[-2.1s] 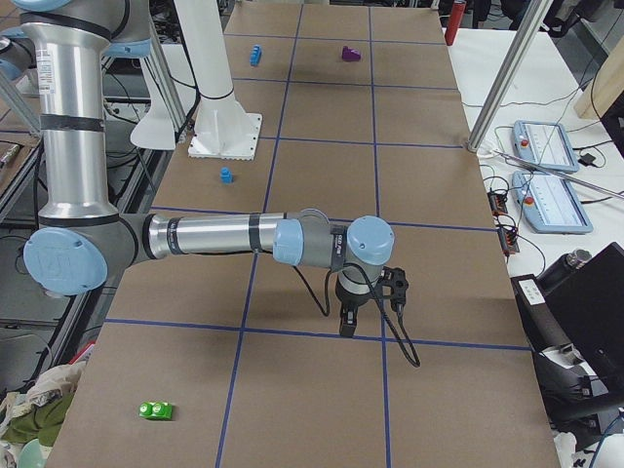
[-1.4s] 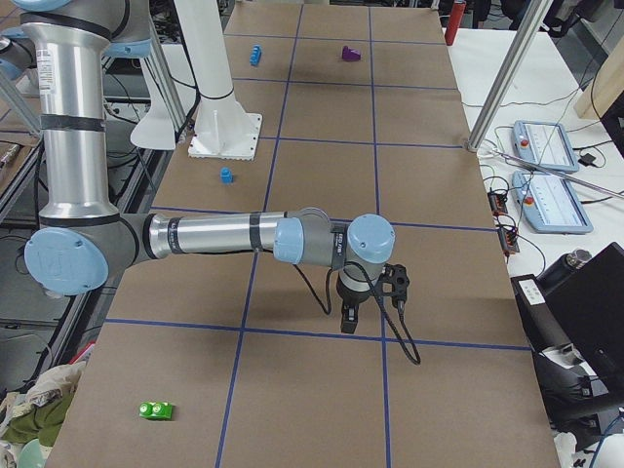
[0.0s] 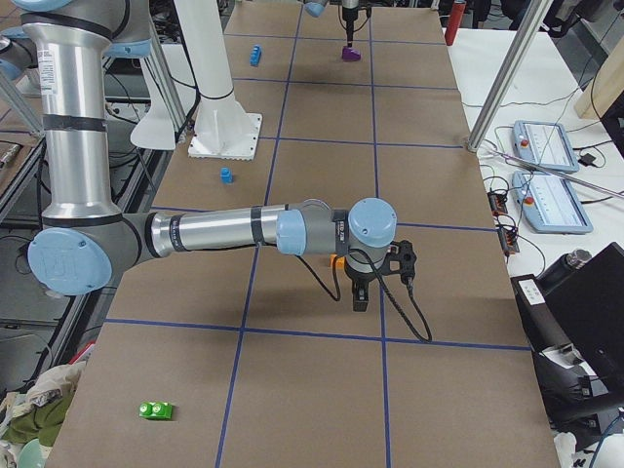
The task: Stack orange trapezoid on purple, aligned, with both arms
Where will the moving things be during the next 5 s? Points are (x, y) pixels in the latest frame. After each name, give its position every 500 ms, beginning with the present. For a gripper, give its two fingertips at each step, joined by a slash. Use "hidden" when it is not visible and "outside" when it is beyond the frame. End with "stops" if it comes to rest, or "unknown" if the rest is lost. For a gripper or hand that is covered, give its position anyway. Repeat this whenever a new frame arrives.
purple trapezoid block: (351, 55) (351, 55) (351, 55) (353, 67) (355, 79) (359, 96) (363, 124) (362, 135) stops
robot's left gripper: (349, 41)/(349, 50) (346, 51)/(346, 60) (347, 56)/(346, 63) (346, 56)/(346, 59) (352, 64)/(351, 67) (356, 93)/(352, 96) (362, 125)/(358, 129) (360, 133)/(355, 136) (358, 135)/(353, 139) (367, 125)/(354, 136) (378, 91)/(367, 104)
robot's right gripper: (357, 269)/(358, 303) (357, 269)/(358, 303) (358, 268)/(358, 303) (359, 268)/(359, 302) (359, 268)/(360, 302) (359, 266)/(360, 301) (360, 265)/(361, 300) (360, 266)/(361, 300) (360, 266)/(361, 300) (361, 259)/(362, 293) (365, 242)/(364, 271)

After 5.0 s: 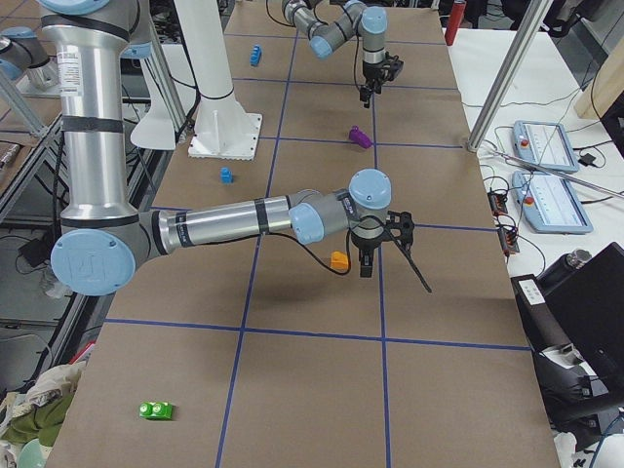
orange trapezoid block: (340, 261) (340, 261) (340, 261) (340, 261) (340, 261) (341, 258) (357, 221) (378, 173) (380, 142) (368, 126) (362, 120)
robot's left gripper: (378, 93)/(367, 106) (374, 64)/(364, 77) (372, 59)/(363, 72) (372, 60)/(363, 72) (371, 60)/(362, 73) (371, 60)/(362, 73) (372, 58)/(363, 71) (377, 44)/(368, 56) (380, 16)/(371, 27) (378, 3)/(370, 14) (379, 2)/(370, 14)
robot's right gripper: (365, 242)/(365, 272) (351, 238)/(349, 264) (340, 242)/(339, 266) (340, 245)/(339, 268) (340, 251)/(339, 273) (339, 256)/(339, 265) (357, 224)/(356, 234) (381, 165)/(379, 173) (384, 119)/(379, 125) (371, 119)/(365, 122) (361, 120)/(355, 123)

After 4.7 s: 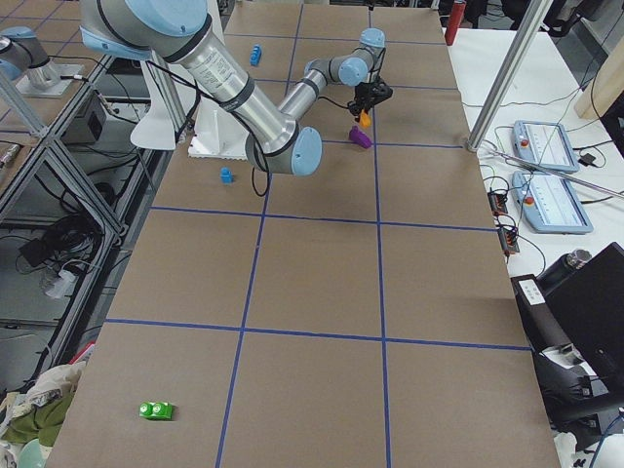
robot's right gripper: (366, 119)/(359, 122) (361, 121)/(355, 124) (361, 123)/(355, 126) (361, 125)/(355, 128) (360, 127)/(354, 130) (361, 129)/(355, 132) (360, 129)/(354, 132) (358, 130)/(352, 133) (368, 112)/(352, 122) (373, 101)/(359, 114) (373, 151)/(369, 169)

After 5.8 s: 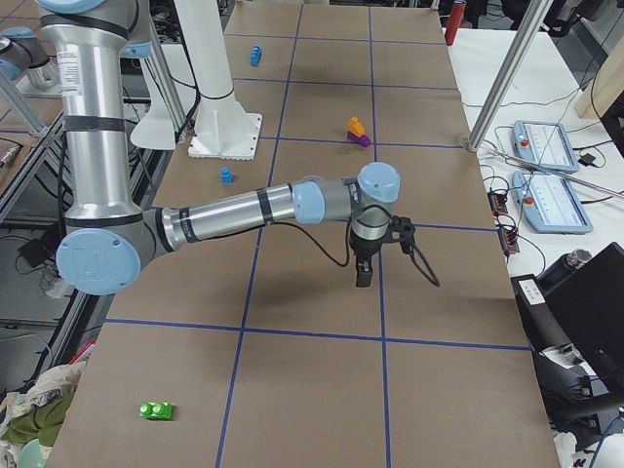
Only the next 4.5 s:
robot's right gripper: (349, 269)/(350, 299) (337, 294)/(337, 327) (332, 286)/(333, 320) stops

